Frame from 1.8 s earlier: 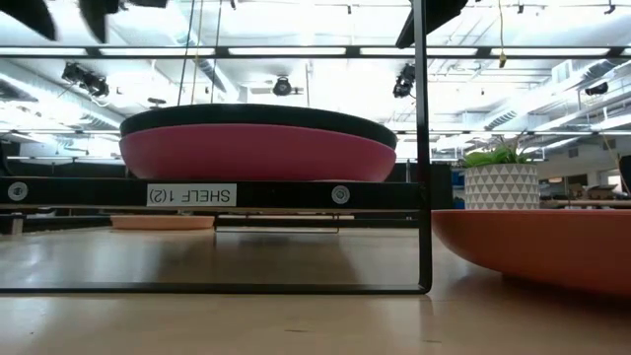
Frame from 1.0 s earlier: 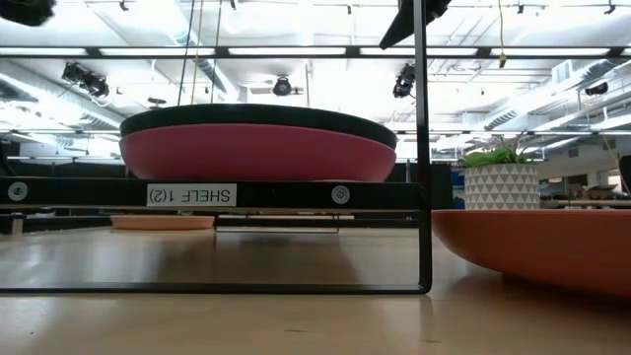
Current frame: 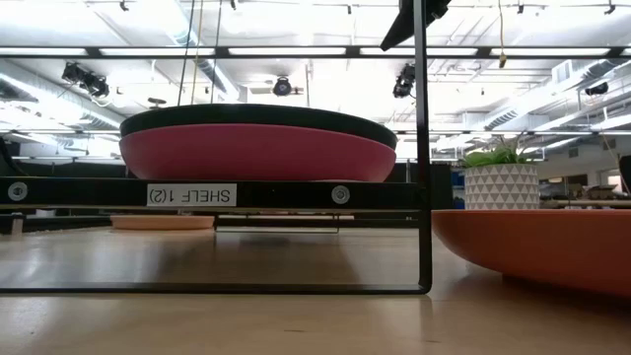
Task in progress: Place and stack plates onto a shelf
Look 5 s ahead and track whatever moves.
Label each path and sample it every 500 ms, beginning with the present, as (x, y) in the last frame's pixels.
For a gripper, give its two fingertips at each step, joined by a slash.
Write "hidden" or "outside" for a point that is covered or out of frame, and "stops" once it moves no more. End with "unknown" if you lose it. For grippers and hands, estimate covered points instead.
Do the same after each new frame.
small peach plate: hidden hidden (2, 189) (123, 113) (238, 106) (279, 121) hidden hidden hidden hidden hidden
robot's left gripper: outside outside outside (57, 64)/(55, 63) (199, 90)/(197, 90) (232, 135)/(231, 136) (231, 155)/(229, 155) (214, 156)/(205, 156) (187, 127)/(183, 125) (156, 129)/(156, 128) (152, 163)/(153, 162)
robot's right gripper: (382, 49)/(382, 50) (382, 49)/(382, 50) (382, 50)/(381, 50) (376, 46)/(376, 46) (380, 49)/(380, 50) (389, 25)/(390, 27) (392, 14)/(393, 17) (392, 17)/(393, 19) (390, 32)/(391, 33) (387, 32)/(388, 33) (371, 27)/(372, 29)

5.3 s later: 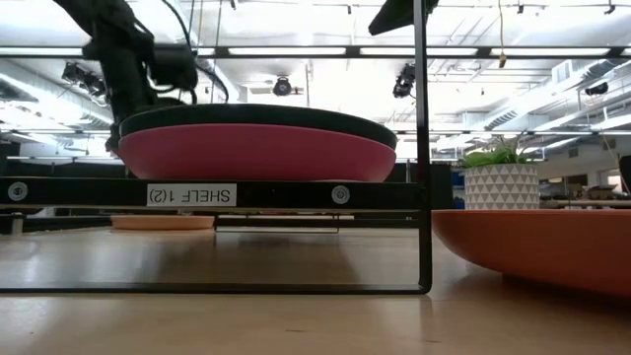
small peach plate: (162, 222) (162, 222) (159, 222) (150, 215) (162, 183) (208, 127) (254, 71) (282, 37) hidden hidden hidden
robot's left gripper: (151, 185)/(156, 183) (153, 206)/(158, 207) (151, 226)/(150, 229) (148, 223)/(148, 223) (172, 170)/(172, 170) (238, 76)/(238, 75) (261, 23)/(260, 23) (230, 29)/(229, 28) (217, 138)/(216, 138) (218, 156)/(215, 156) (223, 141)/(212, 140)
robot's right gripper: (370, 30)/(370, 33) (371, 31)/(372, 34) (371, 28)/(372, 32) (370, 25)/(371, 28) (371, 25)/(371, 29) (368, 23)/(369, 26) (399, 51)/(400, 53) (429, 71)/(430, 72) (424, 64)/(426, 66) (417, 58)/(419, 60) (414, 57)/(416, 59)

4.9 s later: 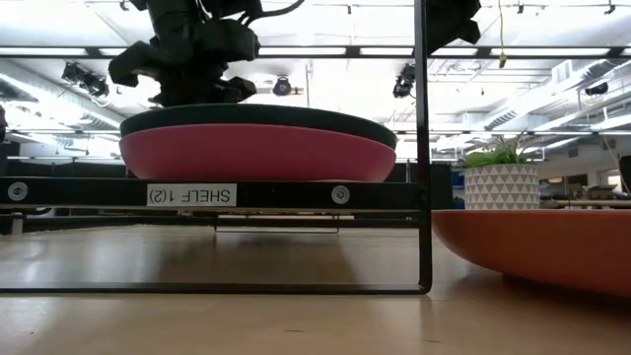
large orange plate: (590, 248) (590, 248) (590, 248) (590, 248) (590, 248) (590, 248) (590, 248) (588, 248) (587, 222) (544, 179) (436, 134)
robot's left gripper: (223, 148)/(212, 148) (237, 118)/(230, 113) (309, 138)/(309, 136) (315, 122)/(316, 120) (254, 36)/(252, 25) outside outside outside outside outside outside
robot's right gripper: (414, 57)/(416, 59) (413, 54)/(414, 57) (403, 43)/(404, 46) (405, 40)/(406, 44) (447, 62)/(447, 67) (458, 112)/(458, 118) (501, 192)/(497, 204) (539, 246)/(528, 251) (543, 232)/(541, 233) (570, 137)/(569, 138) (496, 73)/(496, 74)

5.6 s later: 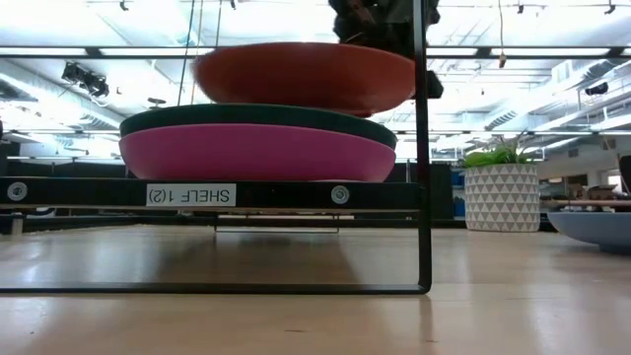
large orange plate: (306, 80) (244, 91) (237, 109) (253, 117) stops
large blue-grey plate: (626, 231) (626, 231) (626, 231) (626, 231) (626, 231) (626, 231) (626, 231) (626, 231) (624, 231) (618, 194) (594, 125)
robot's right gripper: (365, 109)/(366, 110) (321, 121)/(323, 124) (339, 126)/(347, 136) (421, 110)/(422, 120) (552, 132)/(549, 138) (612, 134)/(603, 138) (611, 171)/(592, 175) (566, 214)/(546, 217) (567, 229)/(565, 229) (589, 201)/(588, 201) (592, 155)/(591, 155)

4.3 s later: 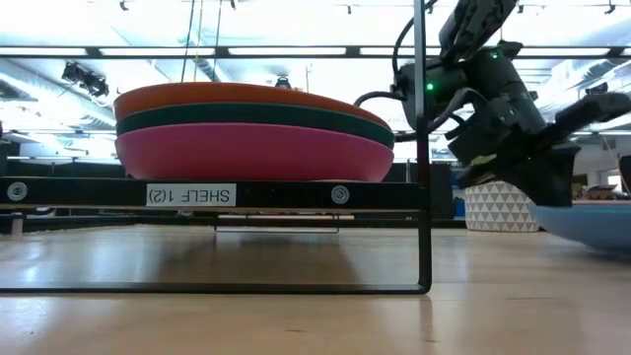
large blue-grey plate: (619, 227) (617, 146) (560, 95) (458, 76) (383, 63) (347, 56) (301, 56) (260, 79) (253, 105) stops
robot's left gripper: outside outside outside outside outside (257, 1)/outside outside outside (246, 7)/outside outside (265, 32)/(264, 17)
robot's right gripper: (567, 223)/(566, 223) (593, 167)/(593, 168) (571, 137)/(571, 137) (495, 123)/(496, 124) (427, 109)/(428, 110) (424, 102)/(425, 102) (371, 101)/(372, 102) (353, 128)/(360, 136) (355, 83)/(360, 95) (405, 86)/(406, 96) (412, 102)/(414, 111)

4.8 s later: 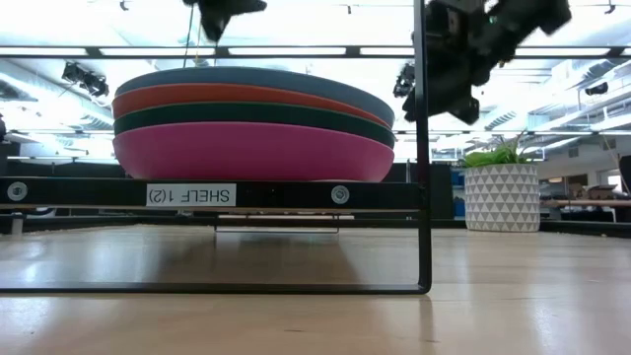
robot's left gripper: (264, 3)/outside (248, 61)/(248, 46) (212, 85)/(213, 71) (195, 119)/(197, 104) (185, 114)/(185, 111) (173, 127)/(173, 126) (173, 123)/(173, 122) stops
robot's right gripper: (403, 109)/(406, 118) (446, 103)/(447, 112) (472, 112)/(472, 119) (477, 114)/(477, 120) (491, 98)/(490, 101) (492, 76)/(492, 77) (492, 90)/(492, 91) stops

